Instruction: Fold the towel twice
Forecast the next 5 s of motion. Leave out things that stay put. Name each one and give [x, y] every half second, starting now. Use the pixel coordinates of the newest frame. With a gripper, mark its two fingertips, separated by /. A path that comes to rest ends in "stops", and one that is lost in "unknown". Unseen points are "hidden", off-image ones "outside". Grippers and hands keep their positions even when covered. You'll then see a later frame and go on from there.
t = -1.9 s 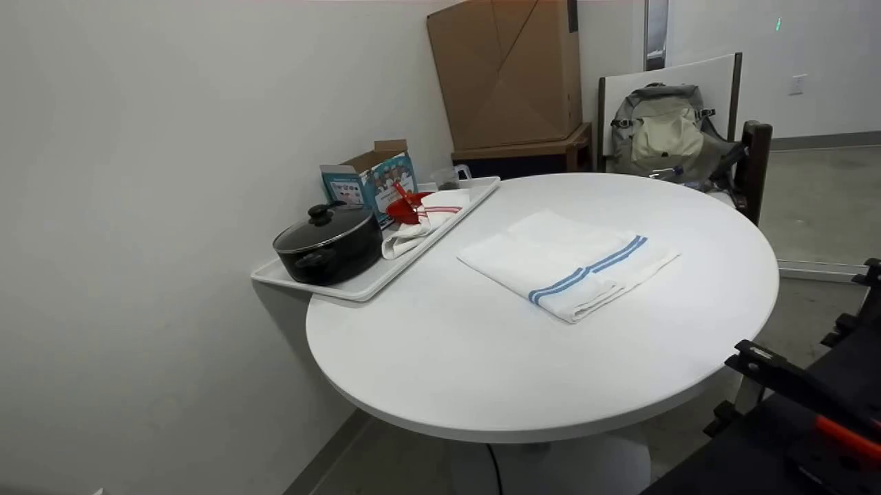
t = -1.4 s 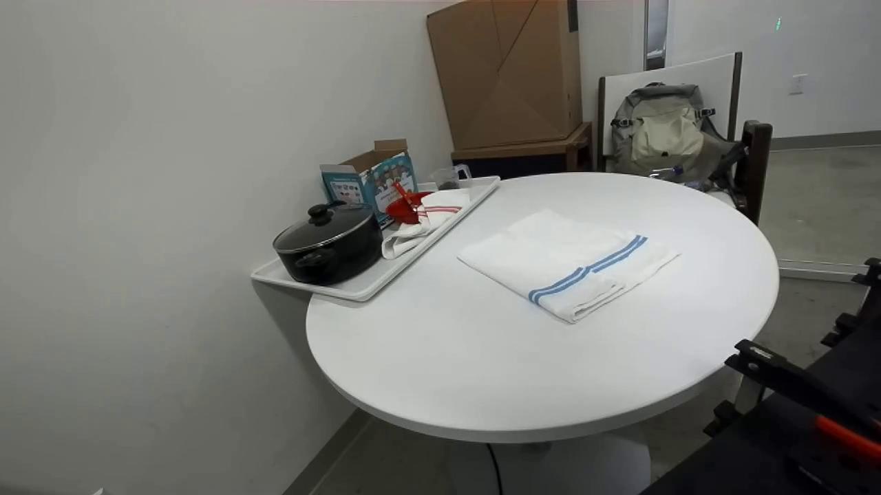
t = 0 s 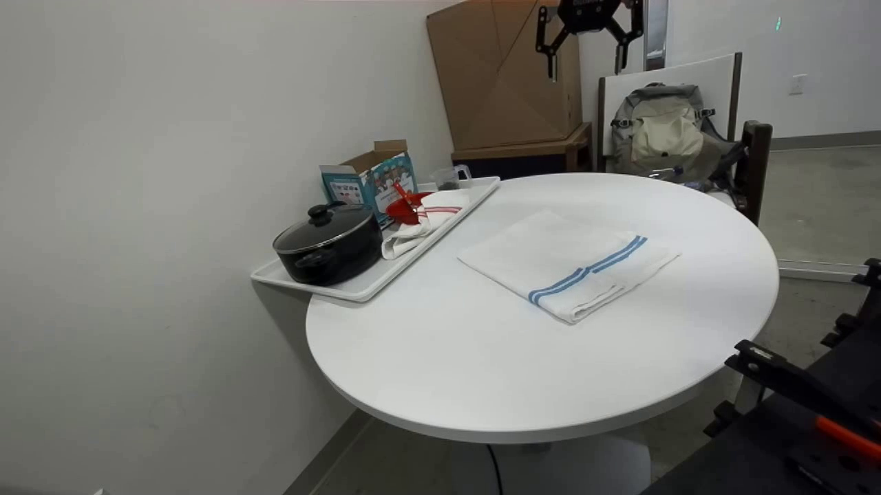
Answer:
white towel with blue stripes: [567, 263] [567, 263] [567, 263] [567, 263] [567, 263] [567, 263] [569, 263] [575, 263] [571, 256] [570, 253] [563, 281]
gripper: [617, 74]/[559, 82] [649, 119]/[591, 123] [685, 160]/[627, 165] [679, 185]/[626, 192] [677, 209]/[625, 216] [684, 230]/[631, 238] [687, 250]/[641, 257] [669, 254]/[653, 257] [648, 229]/[642, 229] [624, 213]/[618, 214] [621, 284]/[616, 287]

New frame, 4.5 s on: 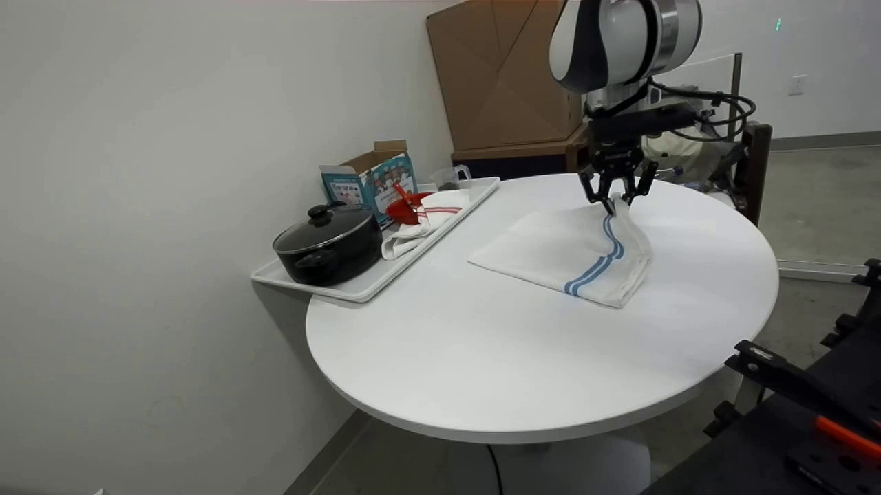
white towel with blue stripes: [570, 253] [563, 283] [558, 290] [555, 269] [554, 281] [552, 285] [550, 282] [560, 292] [577, 298] [583, 302] [585, 306]
gripper: [622, 216]/[617, 217] [623, 288]/[617, 291] [605, 260]/[600, 263] [594, 195]/[588, 197] [598, 224]/[593, 227] [584, 221]/[581, 226] [570, 214]/[570, 219] [594, 234]/[598, 240] [613, 222]/[636, 247] [623, 218]/[650, 263] [609, 190]/[606, 229]

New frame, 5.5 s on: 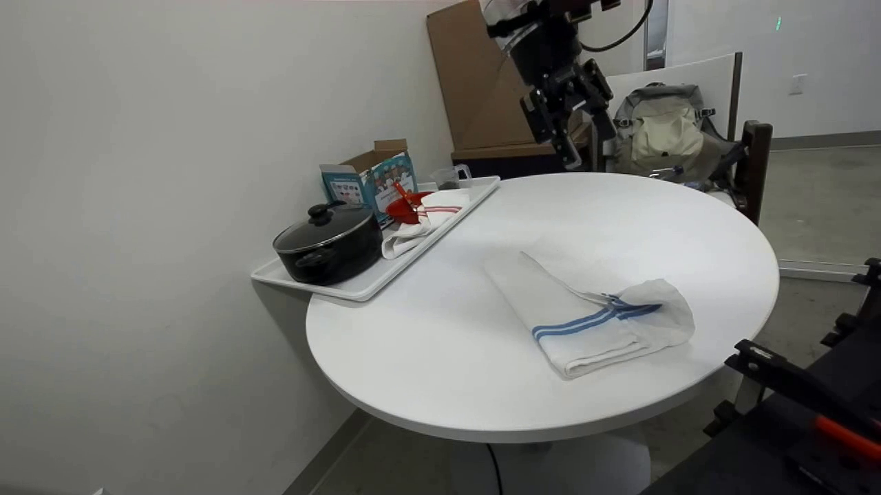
gripper: [611, 139]/[579, 166] [600, 70]/[571, 99] [571, 51]/[553, 78] [561, 56]/[558, 73] [548, 62]/[548, 79] [511, 94]/[521, 110] [512, 151]/[524, 165] [518, 183]/[533, 193] [521, 203]/[538, 214] [522, 219]/[539, 229] [521, 229]/[537, 240]

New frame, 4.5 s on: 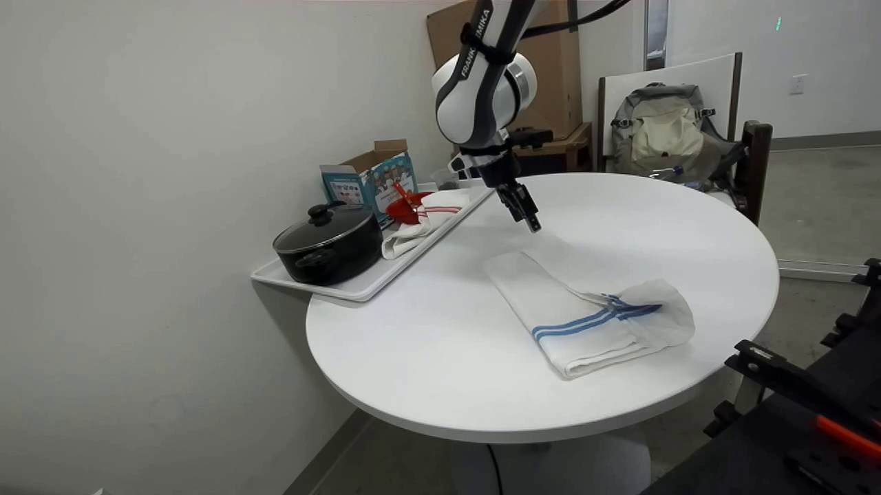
white towel with blue stripes: [586, 309] [586, 309] [586, 309] [586, 309] [585, 311] [576, 297] [561, 262] [543, 221] [526, 243] [527, 251] [536, 238]
gripper: [522, 220]/[539, 230] [521, 229]/[537, 241] [522, 233]/[539, 245] [526, 238]/[541, 248] [533, 248]/[539, 252] [536, 245]/[536, 246] [540, 193]/[540, 193] [533, 157]/[534, 157] [505, 206]/[506, 206] [507, 215]/[508, 215] [520, 168]/[521, 168]

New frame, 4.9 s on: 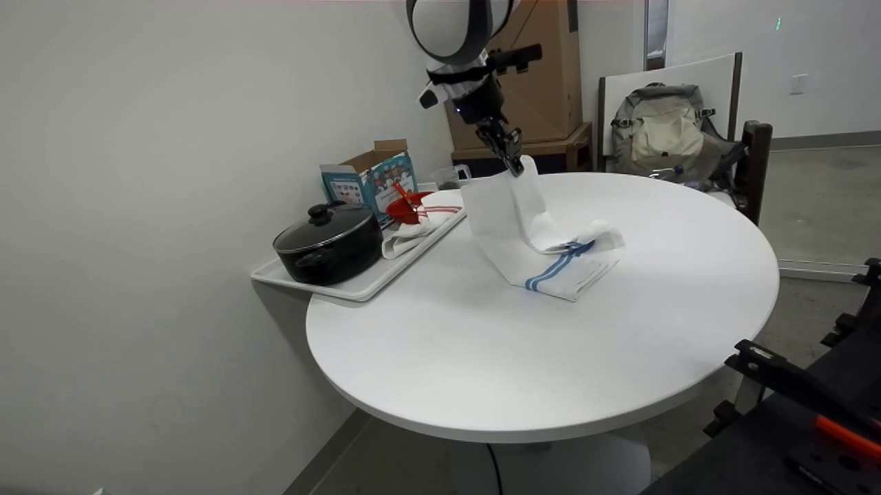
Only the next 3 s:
white towel with blue stripes: [535, 238] [542, 236] [553, 245] [570, 251] [576, 252] [581, 253] [585, 253]
gripper: [519, 172]/[520, 172] [533, 166]/[535, 166] [554, 173]/[556, 173] [592, 198]/[594, 198] [606, 195]/[619, 191] [596, 188]/[615, 184] [596, 188]/[615, 184]

